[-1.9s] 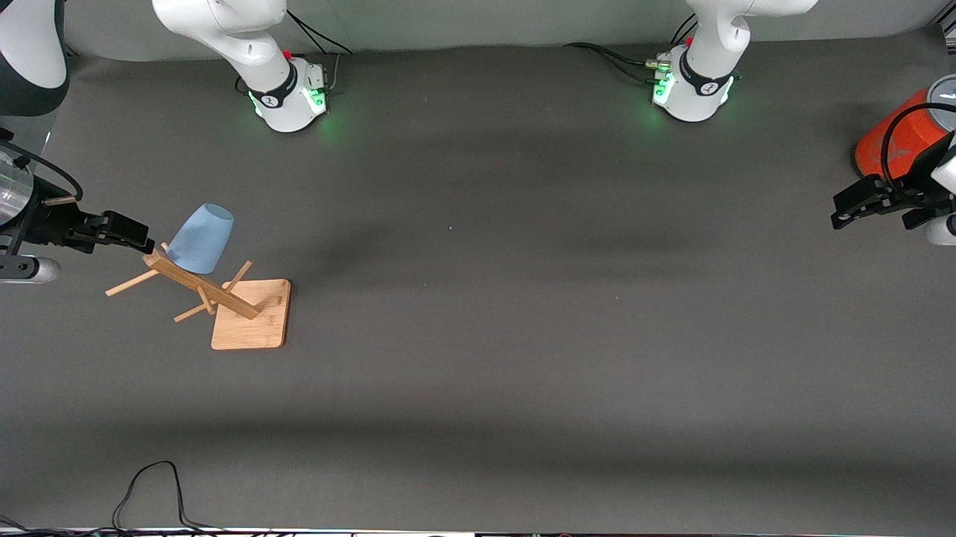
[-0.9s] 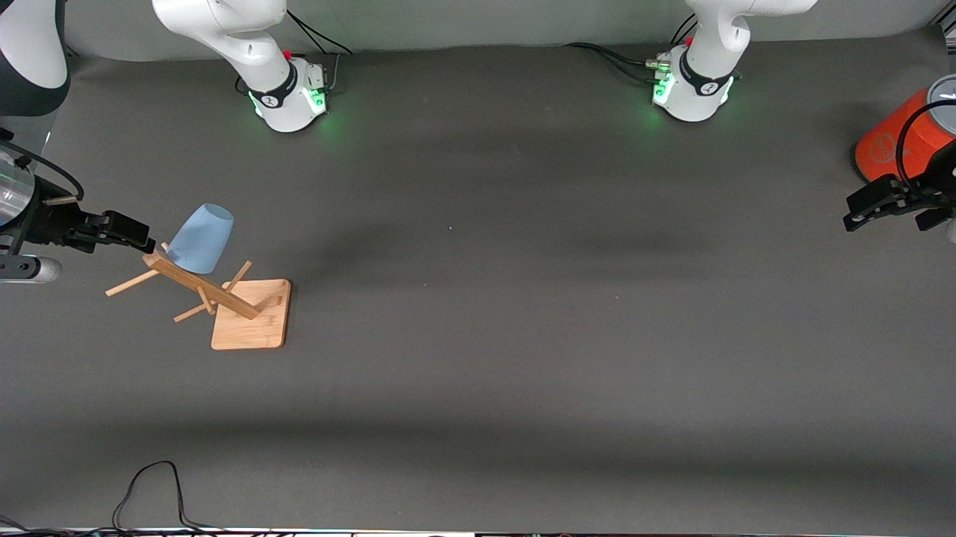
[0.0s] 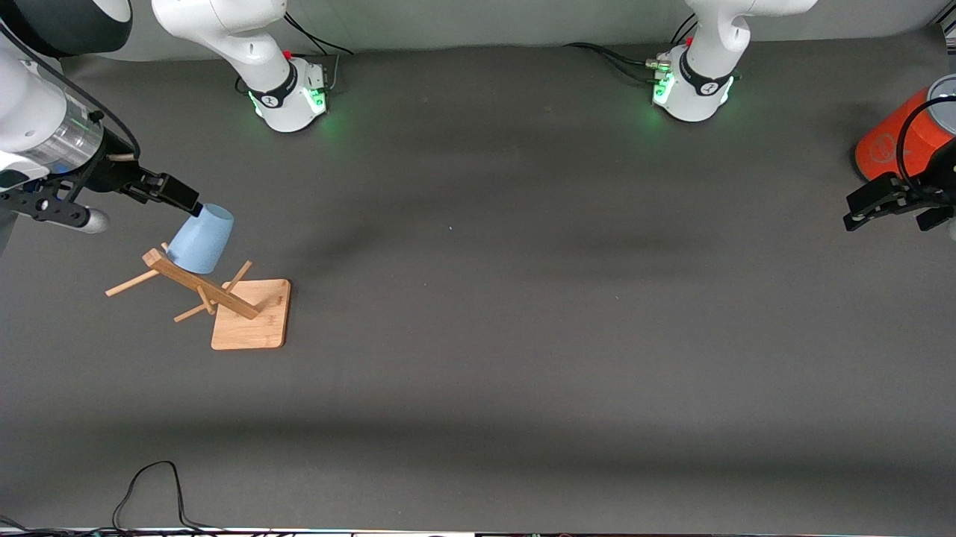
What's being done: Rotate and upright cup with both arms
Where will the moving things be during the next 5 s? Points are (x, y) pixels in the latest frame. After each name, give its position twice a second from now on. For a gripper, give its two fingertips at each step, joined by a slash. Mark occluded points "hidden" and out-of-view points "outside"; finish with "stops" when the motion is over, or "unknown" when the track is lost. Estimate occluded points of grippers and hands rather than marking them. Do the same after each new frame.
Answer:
light blue cup: (202, 239) (202, 239) (202, 239) (202, 239) (202, 239) (237, 216) (293, 182) (357, 164) (443, 193) (492, 213) (503, 225)
robot's right gripper: (149, 199)/(197, 212) (141, 198)/(174, 228) (167, 216)/(197, 247) (188, 229)/(216, 258) (193, 232)/(216, 255) (195, 214)/(220, 237) (251, 171)/(278, 194) (349, 154)/(373, 180) (446, 181)/(460, 210) (486, 210)/(494, 239) (496, 217)/(501, 245)

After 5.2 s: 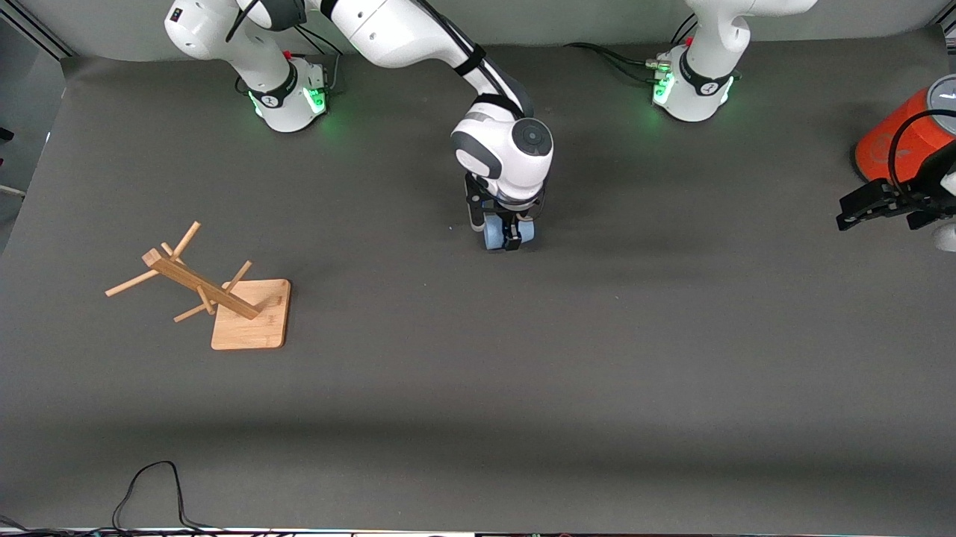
robot's left gripper: (842, 224)/(908, 223) (841, 224)/(906, 222) (843, 225)/(907, 221) (732, 250)/(788, 244) (640, 240)/(692, 231) (540, 245)/(584, 226) (489, 239)/(525, 220) (483, 238)/(514, 221) (501, 236)/(512, 229) (510, 233)/(513, 231) (517, 232)/(522, 230)
robot's right gripper: (500, 218)/(505, 246) (497, 220)/(502, 253) (498, 220)/(504, 255) (477, 200)/(487, 238) (380, 189)/(404, 232) (221, 192)/(264, 225) (102, 210)/(154, 221) (87, 226)/(141, 229) (79, 226)/(133, 228) (85, 226)/(140, 228) (87, 227)/(142, 228)

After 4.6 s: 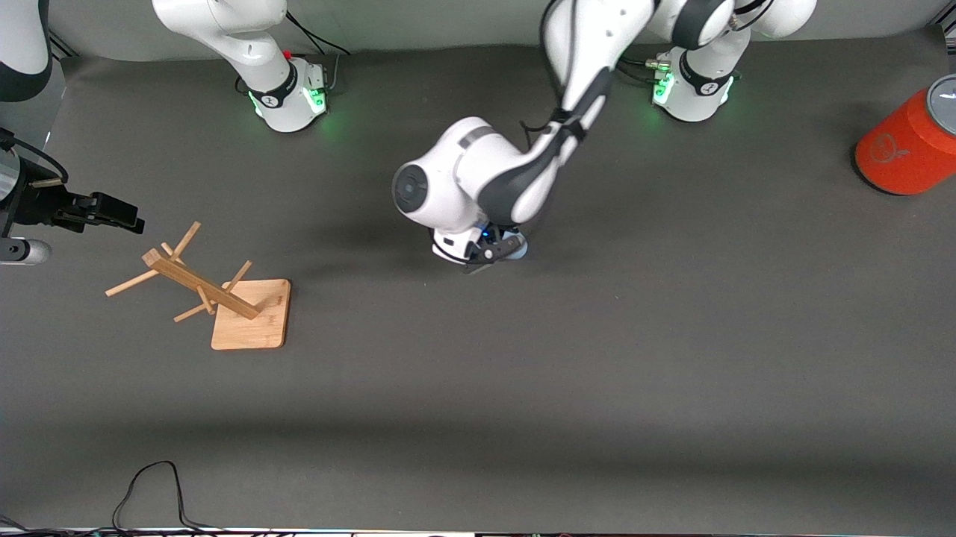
robot's left gripper: (511, 231)/(515, 229) (514, 234)/(518, 233) (492, 234)/(496, 233) (517, 230)/(521, 229) (510, 233)/(529, 224) (529, 236)/(569, 219) (672, 248)/(723, 232) (773, 226)/(832, 213) (817, 209)/(877, 199) (797, 204)/(854, 196) (784, 183)/(844, 179)

